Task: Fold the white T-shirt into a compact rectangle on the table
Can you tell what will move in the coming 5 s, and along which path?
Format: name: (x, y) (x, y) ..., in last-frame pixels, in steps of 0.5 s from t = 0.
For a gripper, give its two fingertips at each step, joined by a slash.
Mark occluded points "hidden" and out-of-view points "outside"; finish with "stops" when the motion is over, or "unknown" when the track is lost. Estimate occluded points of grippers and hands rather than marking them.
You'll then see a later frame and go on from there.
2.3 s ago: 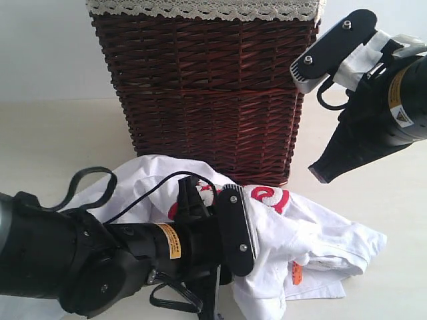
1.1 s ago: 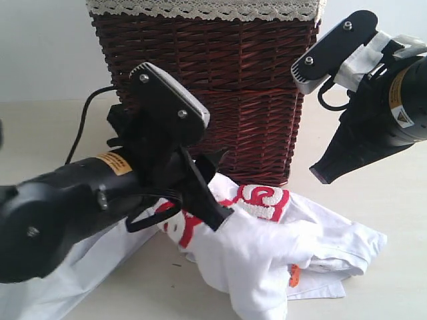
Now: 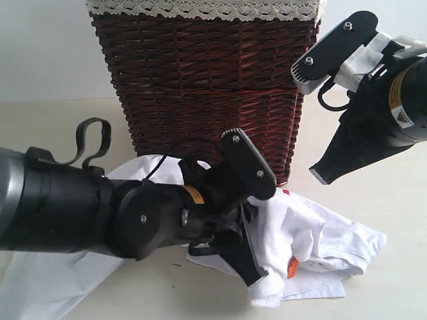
white T-shirt with red lettering: (193, 241) (181, 241) (188, 248) (199, 254) (203, 259) (187, 259) (182, 258) (169, 256) (153, 255) (151, 258) (135, 261)
robot's left gripper: (256, 212)/(256, 213) (257, 191)/(257, 191) (223, 191)/(223, 192) outside outside outside outside outside outside outside outside
robot's right gripper: (345, 134)/(346, 134) (337, 237)/(344, 226) (327, 231)/(345, 198) (344, 198)/(367, 166) (341, 193)/(365, 162) (339, 288)/(360, 266) (346, 299)/(347, 298) (245, 313)/(246, 312) outside (334, 272)/(354, 251) (326, 290)/(327, 290)

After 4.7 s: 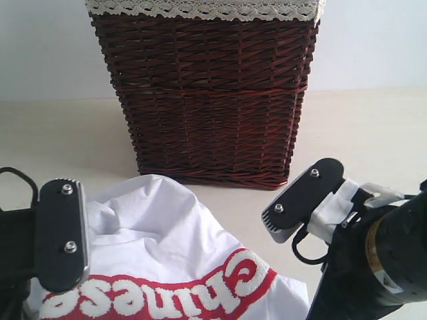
white T-shirt with red lettering: (150, 260) (125, 261) (125, 261) (128, 259) (167, 263) (175, 263) (175, 263) (191, 264) (228, 256) (239, 249) (248, 245)
robot's left gripper: outside outside outside outside outside (40, 275)/(51, 309) (9, 195)/(33, 214) outside/(15, 219) (4, 230)/(24, 252) (5, 230)/(25, 252) (5, 234)/(25, 256)
robot's right gripper: (333, 285)/(334, 285) (292, 305)/(292, 305) outside (295, 310)/(296, 310) (366, 249)/(367, 248) (289, 237)/(289, 236) outside outside (396, 241)/(397, 241) (354, 176)/(355, 176) (363, 268)/(364, 268)

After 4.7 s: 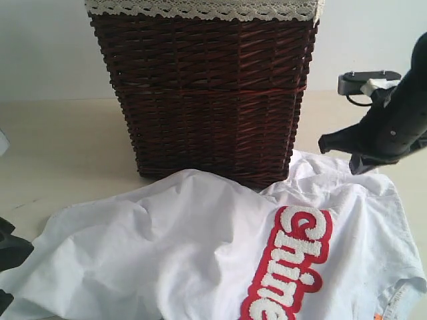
white T-shirt with red lettering: (240, 247) (254, 244) (267, 240) (267, 240) (267, 240) (267, 240) (275, 248) (291, 251) (291, 251) (285, 249) (273, 245)
robot's left gripper: (5, 231)/(26, 254) (5, 234)/(25, 257) (17, 247)/(46, 283) (29, 255)/(60, 293) (49, 219)/(82, 246) (23, 204)/(60, 210) (43, 209)/(78, 215) (113, 267)/(137, 285) (100, 225)/(123, 245) (115, 238)/(123, 246) (103, 178)/(104, 181)
robot's right gripper: (351, 175)/(351, 175) (378, 261)/(378, 261) (374, 183)/(374, 183) (373, 167)/(386, 164) (350, 289)/(371, 274) (284, 304)/(302, 281) outside (394, 304)/(402, 289) stops

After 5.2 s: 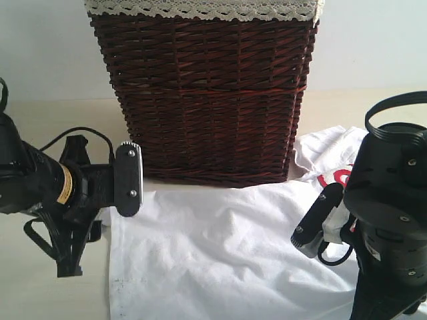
white T-shirt with red lettering: (274, 248) (274, 248) (274, 248) (274, 248) (270, 248) (278, 250) (287, 255) (284, 257) (284, 257) (284, 257) (264, 246)
robot's left gripper: (104, 197)/(103, 232) (135, 203)/(145, 230) (119, 196)/(139, 220) (123, 189)/(143, 210) (120, 205)/(121, 206) (128, 238)/(129, 240) (115, 301)/outside (107, 232)/(122, 274) (70, 271)/(88, 279) (84, 279)/(100, 286) (89, 261)/(90, 262)
robot's right gripper: (392, 305)/(403, 286) (392, 305)/(403, 286) (385, 310)/(403, 279) (383, 316)/(408, 274) (383, 316)/(408, 274) (383, 317)/(408, 274) stops

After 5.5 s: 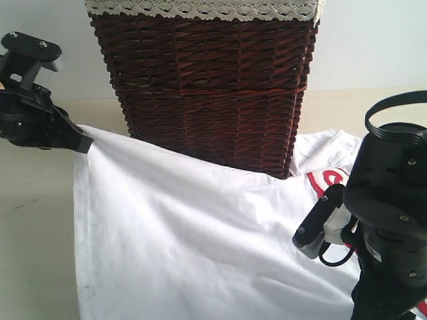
white T-shirt with red lettering: (244, 235) (252, 244) (252, 244) (252, 244) (238, 242) (233, 243) (230, 244) (228, 245) (228, 245) (230, 245) (225, 241)
robot's left gripper: (75, 135)/(77, 136) (51, 141)/(82, 153) (115, 239)/(118, 243) outside (58, 296)/(59, 296) (74, 239)/(92, 251) outside (104, 253)/(121, 275) (115, 246)/(133, 266) (116, 247)/(135, 267) (119, 254)/(138, 274)
robot's right gripper: (387, 319)/(412, 278) outside/(414, 278) (377, 291)/(408, 251) (373, 271)/(406, 233) (372, 271)/(406, 232) (354, 303)/(383, 262) (349, 295)/(379, 254) outside/(409, 316) outside outside (402, 229)/(405, 223)

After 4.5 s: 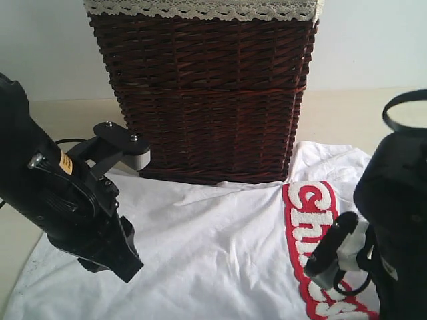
robot's left gripper: (116, 247)/(135, 267) (119, 254)/(138, 274) (119, 257)/(138, 277) (120, 258)/(139, 277) (122, 258)/(140, 278) (122, 258)/(141, 278) (122, 258)/(141, 277) (124, 259)/(143, 278) stops
robot's right gripper: outside (402, 229)/(405, 223) (361, 255)/(381, 221) outside/(381, 305) outside (325, 243)/(327, 236) (310, 208)/(324, 174) (320, 214)/(338, 180) (289, 255)/(308, 219) outside/(316, 283) (285, 271)/(312, 243)

